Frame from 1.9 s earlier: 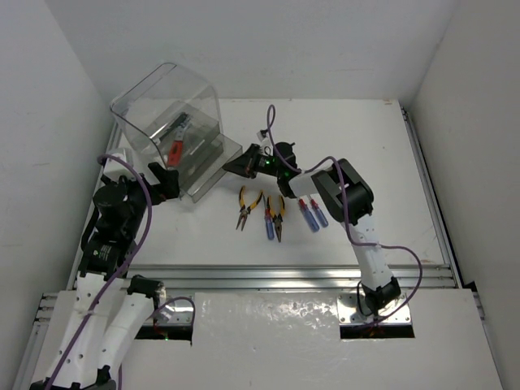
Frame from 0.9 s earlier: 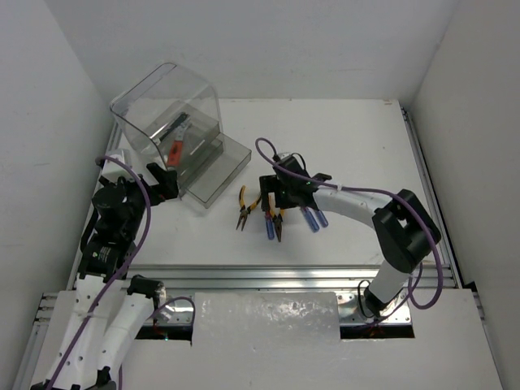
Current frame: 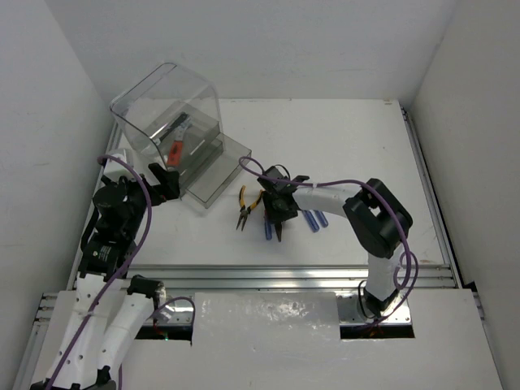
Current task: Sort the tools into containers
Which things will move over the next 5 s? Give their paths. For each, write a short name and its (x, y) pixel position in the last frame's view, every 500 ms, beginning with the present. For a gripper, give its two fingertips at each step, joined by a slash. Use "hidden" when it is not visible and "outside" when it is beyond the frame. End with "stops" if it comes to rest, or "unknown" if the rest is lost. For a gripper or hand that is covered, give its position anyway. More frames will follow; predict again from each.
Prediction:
yellow-handled long-nose pliers: (276, 216) (286, 218) (290, 215) (282, 209) (275, 193) (232, 155) (213, 166) (216, 169) stops
robot's left gripper: (149, 178)/(178, 172) (163, 178)/(190, 174) (235, 202)/(256, 199) (267, 202)/(281, 197) (282, 187)/(284, 187) (229, 130)/(232, 131) (202, 148)/(215, 154) (205, 123)/(236, 130) (232, 193)/(259, 196) (237, 209)/(259, 212) (247, 206)/(253, 207)
robot's right gripper: (273, 221)/(283, 218) (279, 221)/(286, 220) (289, 219)/(296, 217) (276, 212)/(282, 209) (270, 214)/(288, 204) (290, 206)/(313, 199) (290, 212)/(312, 204) (272, 211)/(297, 207) (287, 206)/(313, 204) (290, 218)/(316, 214) (291, 219)/(316, 214)

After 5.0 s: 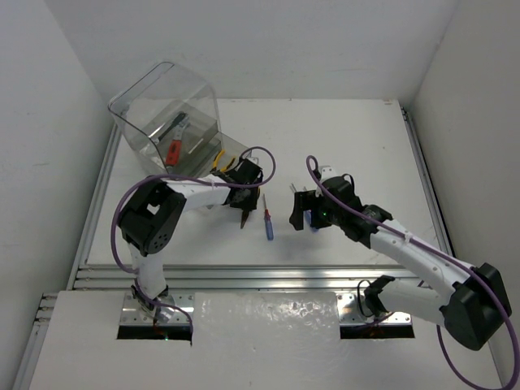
yellow-handled combination pliers: (249, 206) (249, 206) (248, 206) (249, 204) (249, 172) (216, 148) (206, 171) (206, 171) hidden hidden hidden
clear plastic drawer (first): (215, 169) (215, 169) (215, 169) (215, 169) (215, 169) (215, 169) (215, 169) (215, 169) (207, 163) (185, 148) (182, 146)
robot's left gripper: (247, 206)/(253, 207) (246, 208)/(253, 209) (247, 208)/(253, 210) (246, 204)/(253, 206) (247, 167)/(255, 169) (212, 144)/(219, 146) (203, 147)/(225, 154) (257, 177)/(257, 177) (228, 179)/(228, 179) (210, 161)/(210, 161) (202, 158)/(202, 158)

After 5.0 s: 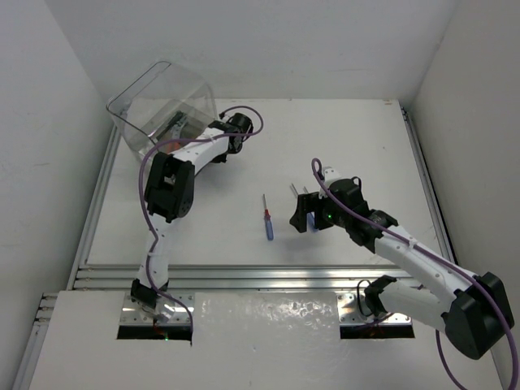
clear plastic drawer (second): (184, 154) (183, 153) (182, 152) (182, 152) (181, 152) (181, 152) (188, 157) (203, 166) (208, 169) stops
robot's left gripper: (202, 158)/(202, 158) (201, 158)/(205, 160) (197, 157)/(205, 162) (197, 158)/(201, 160) (197, 157)/(198, 157) (198, 157)/(198, 157) (207, 160)/(207, 160) (227, 164)/(236, 170) (245, 172)/(266, 176) (262, 226)/(274, 227) (265, 222)/(267, 222)

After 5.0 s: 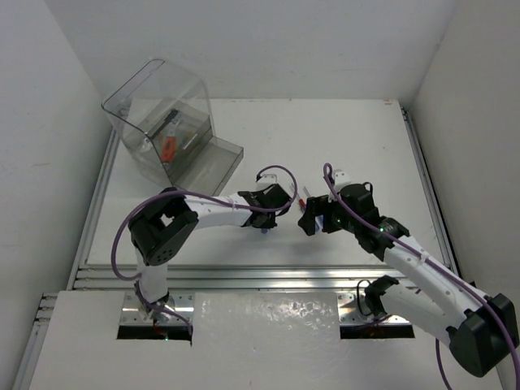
slim blue-handled screwdriver: (265, 213) hidden (219, 164) (220, 165) (222, 165) (222, 165) (222, 165) hidden (222, 165) stops
large blue-handled screwdriver: (305, 210) (305, 210) (305, 210) (304, 210) (298, 210) (260, 201) (263, 192) (258, 197) (234, 167) (205, 176) (201, 176)
robot's left gripper: (265, 222)/(267, 222) (210, 161)/(212, 162) (194, 158)/(216, 162) (182, 186)/(208, 188) (195, 190)/(220, 191) (246, 202)/(259, 201) (263, 193)/(264, 193) (268, 189)/(269, 189) (234, 154)/(236, 154) (202, 144)/(221, 148) (223, 159)/(251, 161)
robot's right gripper: (299, 222)/(323, 215) (298, 223)/(322, 217) (299, 211)/(319, 206) (306, 212)/(315, 209) (299, 217)/(302, 216) (256, 211)/(258, 211) (256, 207)/(258, 206) (253, 217)/(254, 216) (272, 200)/(291, 199) (303, 209)/(329, 204) (313, 216)/(317, 215)

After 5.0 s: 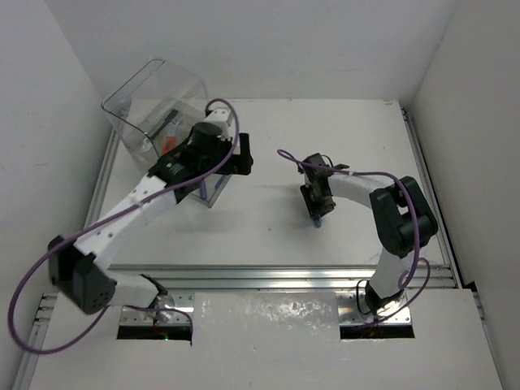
large blue-handled screwdriver: (201, 176) hidden hidden (213, 176) (215, 176) hidden hidden hidden hidden hidden hidden
short blue-handled screwdriver: (313, 208) (284, 205) (253, 193) (217, 161) (221, 167) hidden hidden hidden hidden hidden hidden
clear plastic drawer (second): (208, 169) (208, 169) (208, 169) (208, 169) (208, 169) (205, 168) (188, 157) (182, 152) stops
robot's left gripper: (223, 158)/(252, 161) (247, 201)/(265, 201) (274, 191)/(276, 191) (217, 138)/(220, 138) (218, 148)/(222, 150) (229, 184)/(229, 184) (210, 168)/(210, 168) (196, 167)/(196, 167) (194, 167)/(196, 168) (221, 168)/(250, 174) (141, 183)/(173, 172)
robot's right gripper: (313, 217)/(319, 215) (283, 217)/(284, 216) (263, 216)/(267, 212) (283, 210)/(302, 206) (289, 214)/(309, 206) (288, 217)/(307, 211) (287, 217)/(306, 209) (285, 218)/(304, 210) (286, 220)/(304, 212) (301, 210)/(325, 202) (340, 201)/(371, 196)

